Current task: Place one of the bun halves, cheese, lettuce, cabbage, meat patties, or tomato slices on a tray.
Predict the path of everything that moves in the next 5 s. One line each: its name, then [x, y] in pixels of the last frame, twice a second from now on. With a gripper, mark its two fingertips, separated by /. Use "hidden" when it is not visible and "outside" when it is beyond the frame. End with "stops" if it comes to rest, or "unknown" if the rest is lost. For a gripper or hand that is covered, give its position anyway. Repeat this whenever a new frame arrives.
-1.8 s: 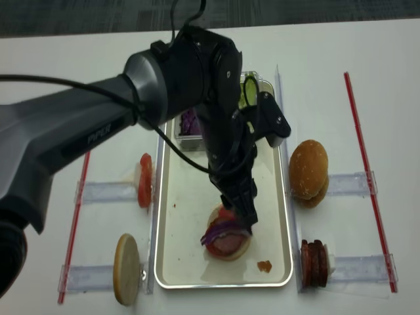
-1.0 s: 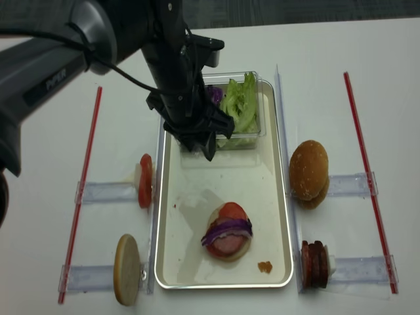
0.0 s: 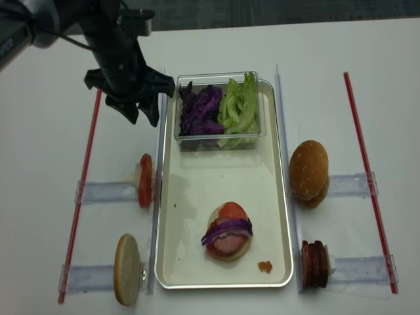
black robot gripper: [134, 123]/[155, 126] [92, 115]/[114, 113] [72, 113]/[94, 110] [59, 126]/[83, 123] [48, 156]/[72, 154] [33, 192]/[58, 190] [26, 252]/[54, 240] [26, 265]/[52, 262] [25, 268]/[53, 272] [23, 273]/[54, 275] [23, 268]/[54, 273]

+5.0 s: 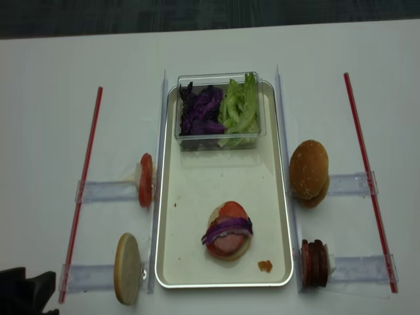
black robot gripper: [23, 268]/[54, 273] [13, 268]/[46, 274] [5, 271]/[39, 278] [3, 273]/[37, 280] [1, 275]/[35, 282] stops

